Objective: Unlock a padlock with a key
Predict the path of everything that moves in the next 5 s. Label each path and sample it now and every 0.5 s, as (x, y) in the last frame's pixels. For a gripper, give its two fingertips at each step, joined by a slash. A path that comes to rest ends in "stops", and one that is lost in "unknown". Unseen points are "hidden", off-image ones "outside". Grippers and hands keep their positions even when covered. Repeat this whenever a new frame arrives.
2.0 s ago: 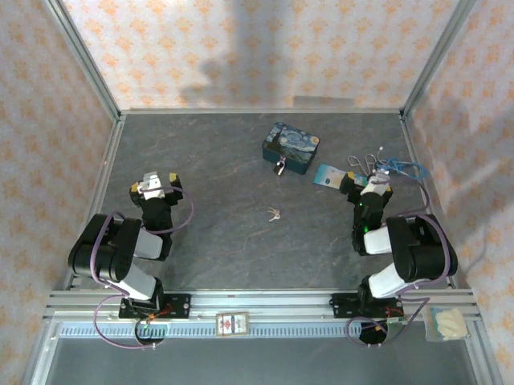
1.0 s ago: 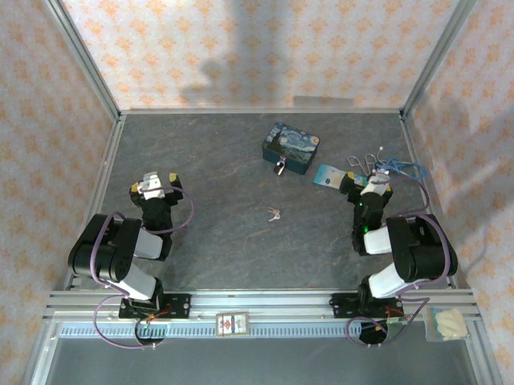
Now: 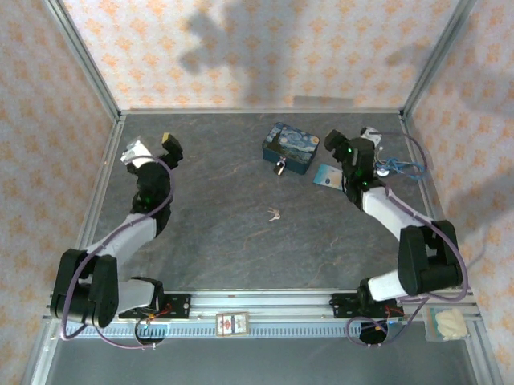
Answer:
blue painted tin box: (291, 148) (291, 148) (278, 147) (246, 159) (242, 162) stops
small metal padlock: (280, 167) (280, 167) (275, 165) (252, 176) stops
silver keys on a ring: (275, 214) (275, 214) (275, 214) (275, 214) (275, 214) (275, 214) hidden hidden (273, 201) (270, 197) (267, 194)
robot's left gripper: (143, 147)/(168, 133) (182, 167)/(203, 156) (170, 169)/(191, 157) (172, 169)/(192, 158) (187, 170)/(205, 161) (202, 174)/(218, 165) (201, 173)/(217, 164) (206, 176)/(222, 168) (232, 192)/(245, 186) (251, 201)/(259, 194) (264, 193)/(267, 187)
robot's right gripper: (331, 134)/(354, 143) (302, 143)/(321, 150) (285, 140)/(300, 141) (250, 150)/(261, 145) (267, 166)/(282, 161) (268, 213)/(282, 208) (269, 213)/(276, 211) (276, 210)/(276, 210) (275, 198)/(275, 198) (271, 195)/(271, 195) (268, 193)/(268, 193)

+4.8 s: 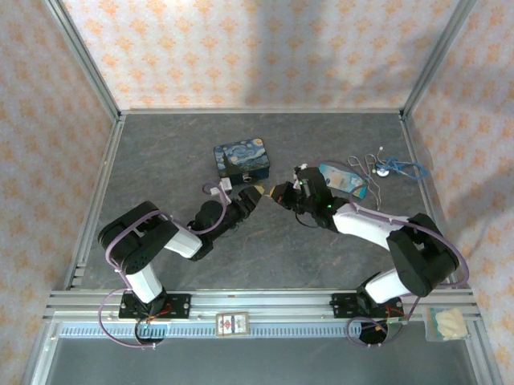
silver keys on a ring: (267, 195) (266, 192) (267, 190) (269, 189) (271, 188) (267, 188) (270, 184) (274, 180) (271, 179) (267, 178) (266, 179)
robot's left gripper: (261, 196)/(265, 190) (265, 189)/(265, 188) (261, 180)/(261, 180) (269, 183)/(269, 183) (270, 183)/(270, 183) (255, 172)/(262, 175) (254, 174)/(259, 173) (259, 179)/(262, 176) (262, 177)/(264, 169) (266, 179)/(268, 171) (267, 176)/(267, 172)
robot's right gripper: (269, 193)/(269, 193) (268, 192)/(268, 192) (278, 178)/(284, 178) (272, 184)/(275, 182) (271, 190)/(272, 189) (272, 189)/(272, 189) (270, 188)/(270, 188) (275, 181)/(275, 181) (273, 183)/(273, 183) (269, 181)/(269, 181) (266, 182)/(266, 182)

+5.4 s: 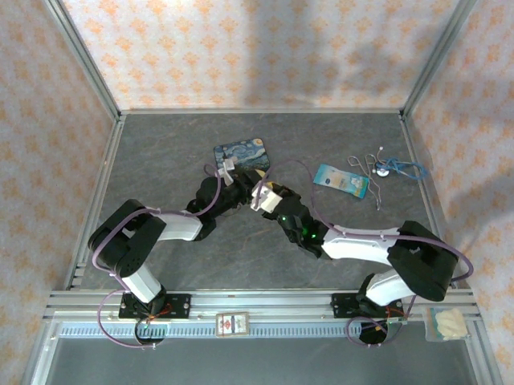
robot's left gripper: (267, 176)/(268, 174) (267, 173)/(267, 173) (265, 166)/(265, 166) (265, 161)/(265, 161) (262, 160)/(262, 160) (263, 163)/(263, 163) (264, 164)/(264, 164) (264, 164)/(264, 164) (263, 165)/(263, 165) (258, 166)/(258, 166) (258, 167)/(258, 167)
robot's right gripper: (264, 185)/(264, 185) (262, 190)/(268, 180) (277, 166)/(293, 157) (266, 172)/(272, 166) (263, 177)/(265, 172) (261, 179)/(263, 175) stops

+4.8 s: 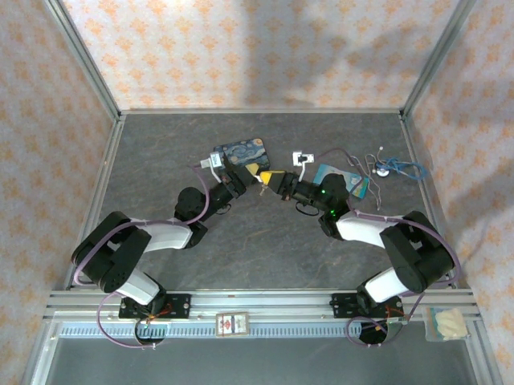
blue painted tin box: (242, 162) (242, 162) (242, 162) (242, 162) (242, 162) (242, 161) (242, 160) (244, 151) (244, 148) (244, 145) (242, 143)
silver keys on a ring: (261, 183) (260, 180) (259, 180) (257, 179) (258, 178) (272, 180) (287, 182) stops
robot's left gripper: (258, 166)/(258, 166) (258, 167)/(258, 167) (258, 167)/(258, 167) (258, 167)/(258, 167) (248, 161)/(250, 159) (238, 182)/(252, 175) (243, 183)/(255, 175) (240, 165)/(254, 157) (236, 169)/(249, 164) (247, 164)/(255, 161) (256, 160)/(258, 159)
robot's right gripper: (261, 176)/(261, 176) (261, 178)/(263, 174) (260, 181)/(262, 177) (259, 181)/(259, 180) (260, 178)/(260, 178) (278, 174)/(278, 174) (287, 177)/(287, 177) (289, 180)/(289, 180) stops

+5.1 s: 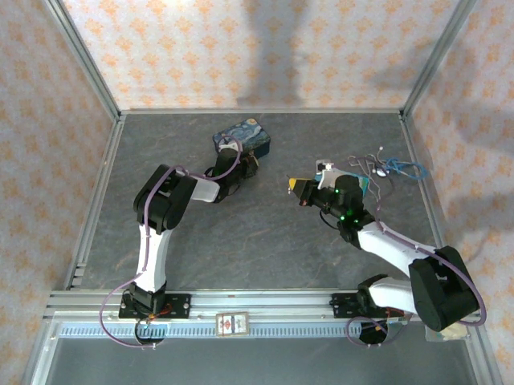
blue painted tin box: (242, 143) (240, 150) (245, 155) (247, 155) stops
small metal padlock: hidden (252, 170) (254, 178) (256, 178) stops
silver keys on a ring: (289, 184) (287, 192) (274, 200) (265, 194) (263, 192) stops
robot's left gripper: (258, 160)/(259, 160) (255, 169)/(256, 168) (256, 177)/(257, 176) (259, 176)/(259, 175) stops
robot's right gripper: (290, 181)/(290, 181) (289, 189)/(289, 189) (274, 199)/(274, 199) (263, 193)/(263, 193) stops

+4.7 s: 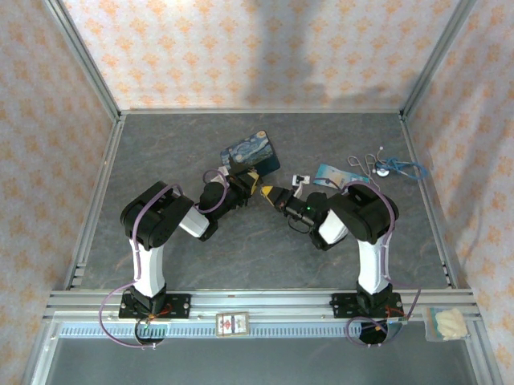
silver keys on a ring: (262, 191) (262, 190) (262, 188) (261, 188) (261, 188) (259, 187) (257, 188) (257, 188) (256, 186) (256, 182) (258, 182)
robot's right gripper: (262, 191)/(262, 191) (263, 191)/(263, 191) (263, 190)/(263, 190) (261, 190)/(261, 190) (260, 189)/(260, 189) (258, 189)/(258, 189) (259, 189)/(259, 189) (257, 189)/(257, 189) (258, 186)/(258, 186) (256, 181)/(256, 181) (257, 181)/(257, 181)

